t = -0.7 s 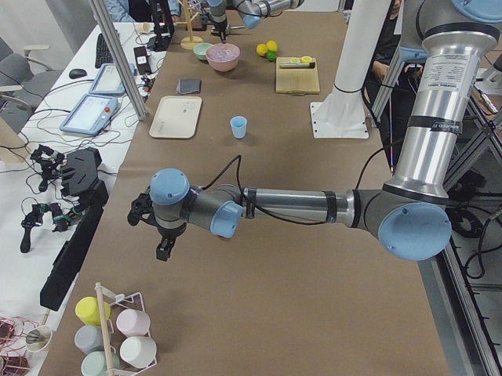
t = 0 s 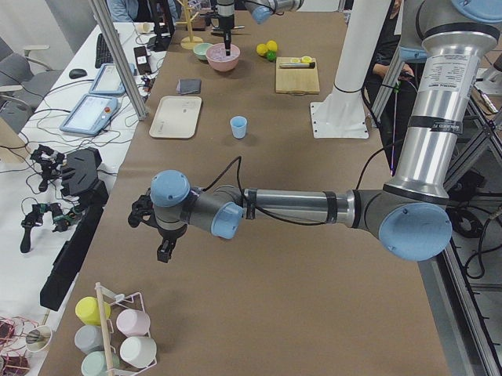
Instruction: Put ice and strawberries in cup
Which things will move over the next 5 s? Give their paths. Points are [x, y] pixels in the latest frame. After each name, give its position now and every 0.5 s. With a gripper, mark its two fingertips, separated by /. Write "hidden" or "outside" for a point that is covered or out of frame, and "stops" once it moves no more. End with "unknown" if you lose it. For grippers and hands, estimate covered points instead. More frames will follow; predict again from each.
left gripper (near arm): [159, 260]/[166, 262] [158, 260]/[165, 262] [158, 260]/[165, 263] [158, 261]/[165, 263] [160, 257]/[167, 260] [167, 248]/[173, 250] [175, 238]/[180, 241] [183, 232]/[188, 235] [196, 233]/[200, 236] [208, 234]/[212, 237] [213, 229]/[217, 231]
right gripper (far arm): [227, 55]/[230, 55] [233, 85]/[237, 85] [237, 102]/[240, 102] [238, 111]/[241, 111] [237, 111]/[240, 111] [234, 95]/[237, 95] [231, 79]/[234, 79] [229, 67]/[232, 67] [229, 65]/[233, 65] stops

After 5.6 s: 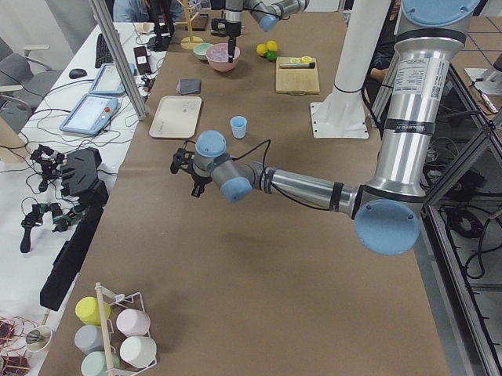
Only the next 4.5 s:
red strawberry: [195, 195] [212, 133] hidden hidden hidden hidden hidden hidden hidden hidden
left gripper (near arm): [193, 195]/[198, 197] [210, 133]/[215, 134] [219, 125]/[224, 126] [228, 124]/[232, 125] [234, 125]/[238, 126] [208, 147]/[213, 150] [183, 170]/[188, 174] [183, 202]/[190, 206] [189, 237]/[196, 240] [194, 269]/[202, 271]
right gripper (far arm): [229, 62]/[232, 62] [226, 58]/[229, 58] [224, 56]/[227, 56] [223, 55]/[226, 55] [222, 53]/[225, 53] [223, 47]/[226, 47] [223, 41]/[227, 41] outside outside outside

